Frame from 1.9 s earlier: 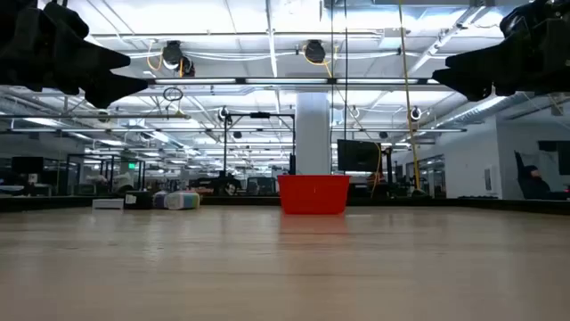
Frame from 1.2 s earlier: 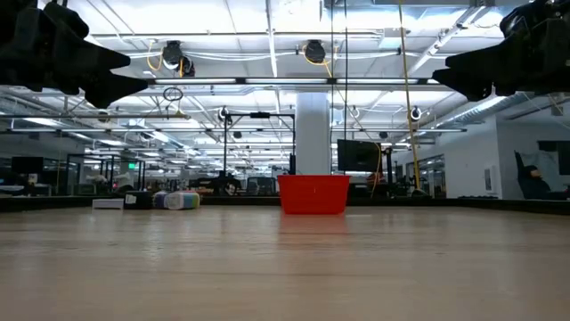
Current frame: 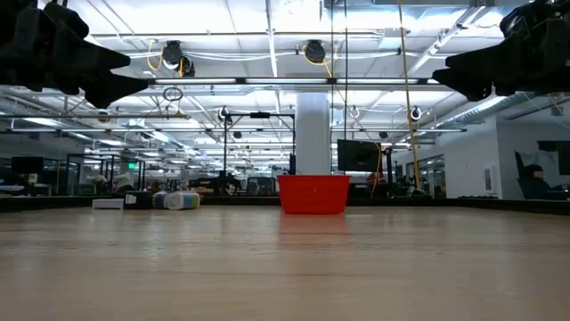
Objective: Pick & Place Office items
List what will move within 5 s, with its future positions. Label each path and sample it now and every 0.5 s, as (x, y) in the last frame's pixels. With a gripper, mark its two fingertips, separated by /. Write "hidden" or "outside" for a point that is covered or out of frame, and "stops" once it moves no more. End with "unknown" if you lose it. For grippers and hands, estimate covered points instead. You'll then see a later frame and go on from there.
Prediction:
robot's left gripper: (148, 83)/(130, 61) (148, 83)/(130, 61) (148, 83)/(130, 61) (149, 76)/(132, 58) (148, 59)/(130, 18) (149, 84)/(146, 46) (135, 139)/(154, 115) (154, 162)/(183, 154) (184, 173)/(204, 176) (174, 191)/(192, 198) (181, 192)/(198, 197)

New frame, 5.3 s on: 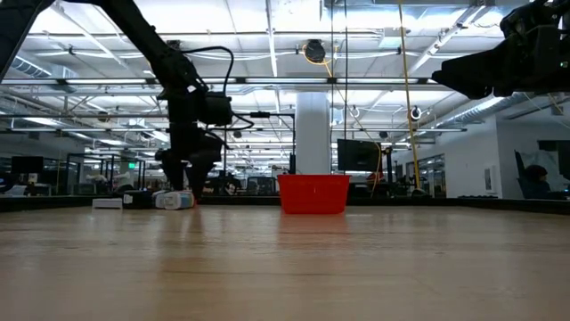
small red block: (187, 201) (186, 200) (183, 199) (183, 198) (193, 188) (246, 149) (299, 131) (300, 130) (294, 133) (287, 140) (295, 152)
robot's left gripper: (181, 193)/(197, 197) (189, 193)/(199, 195) (181, 195)/(190, 196) (181, 199)/(188, 200) (193, 194)/(200, 194) (255, 139)/(261, 137) (306, 127)/(310, 125) (304, 134)/(310, 132) (293, 119)/(299, 118) (294, 141)/(298, 141) (302, 149)/(306, 148)

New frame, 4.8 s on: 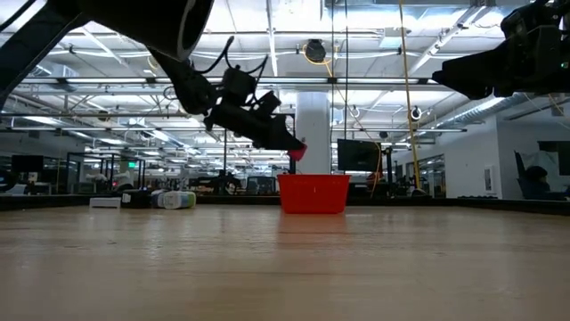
black power adapter: (136, 200) (136, 200) (136, 200) (136, 200) (136, 200) (136, 200) (136, 200) (136, 200) (139, 200) (146, 199) (153, 199)
purple and white spool: (162, 200) (162, 200) (162, 200) (162, 200) (162, 200) (162, 200) (162, 200) (162, 200) (163, 200) (169, 200) (174, 200)
robot's left gripper: (300, 146)/(304, 144) (300, 150)/(305, 149) (294, 150)/(299, 148) (292, 173)/(299, 170) (293, 172)/(300, 169) (256, 118)/(263, 112) (171, 150)/(182, 148) (132, 174)/(132, 178) (136, 194)/(129, 200) (139, 184)/(132, 191) (147, 182)/(144, 190)

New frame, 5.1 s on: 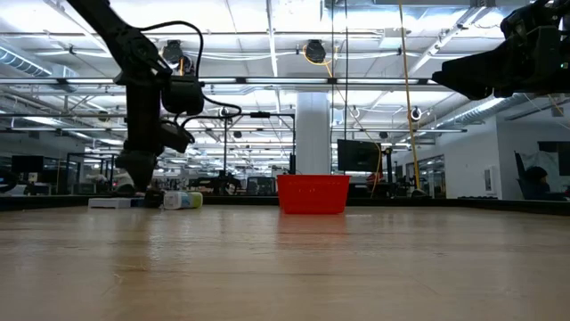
black power adapter: (154, 199) (153, 199) (150, 192) (157, 188) (167, 200) (165, 200) (163, 200) (162, 200) (169, 189) (207, 133) (216, 114)
blue and white spool: (176, 201) (176, 201) (176, 201) (179, 201) (187, 201) (185, 201) (185, 201) (185, 201) (186, 201) (192, 201) (193, 202)
green and white spool: (192, 200) (204, 200) (208, 201) stops
purple and white spool: (175, 200) (191, 200) (197, 201) (197, 201) (198, 201) (198, 201) (198, 201) (198, 201) (207, 201) (252, 202) (261, 202)
robot's left gripper: (150, 182)/(146, 190) (164, 196)/(156, 201) (140, 201)/(130, 205) (185, 173)/(177, 180) (178, 203)/(166, 210) (163, 204)/(155, 209) (153, 204)/(143, 209) (164, 205)/(158, 210) (164, 202)/(162, 206) (211, 142)/(212, 141) (218, 127)/(219, 123)

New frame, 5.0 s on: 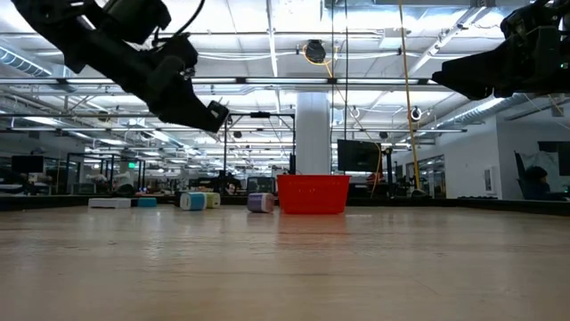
black power adapter: (216, 114) (224, 79) (237, 89) (261, 105) (289, 116) (301, 125) (303, 119) (304, 117) (300, 115) (293, 111) (300, 128)
robot's left gripper: (218, 127)/(219, 123) (229, 89)/(230, 87) (243, 100)/(243, 98) (264, 113)/(265, 113) (290, 136)/(292, 136) (296, 138)/(297, 138) (300, 133)/(301, 133) (305, 127)/(306, 126) (294, 99)/(297, 91) (271, 58)/(272, 40) (249, 79)/(255, 63)
robot's right gripper: (445, 81)/(435, 90) (444, 75)/(434, 85) (443, 43)/(434, 70) (435, 51)/(436, 74) (385, 70)/(383, 86) (320, 91)/(317, 100) (307, 107)/(307, 113) (307, 109)/(307, 113) (306, 112)/(307, 116) (299, 108)/(301, 112) (303, 125)/(308, 128)

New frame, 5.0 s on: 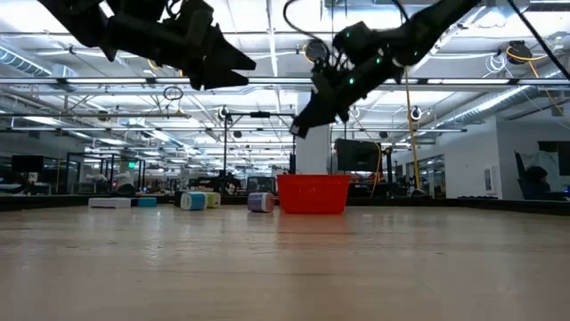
black power adapter: (300, 128) (306, 167) hidden hidden hidden hidden hidden hidden hidden hidden hidden
robot's left gripper: (249, 79)/(255, 63) (250, 80)/(255, 66) (249, 81)/(255, 66) (249, 81)/(255, 65) (249, 81)/(255, 65) (245, 117)/(247, 104) (255, 179)/(256, 188) (261, 194)/(259, 202) (260, 196)/(259, 202) (262, 207)/(262, 211) (251, 185)/(252, 188)
robot's right gripper: (303, 125)/(308, 128) (313, 163)/(317, 165) (324, 175)/(329, 175) (327, 182)/(332, 182) (317, 165)/(326, 166) (327, 77)/(329, 88) (341, 57)/(339, 70) (342, 60)/(339, 73) stops

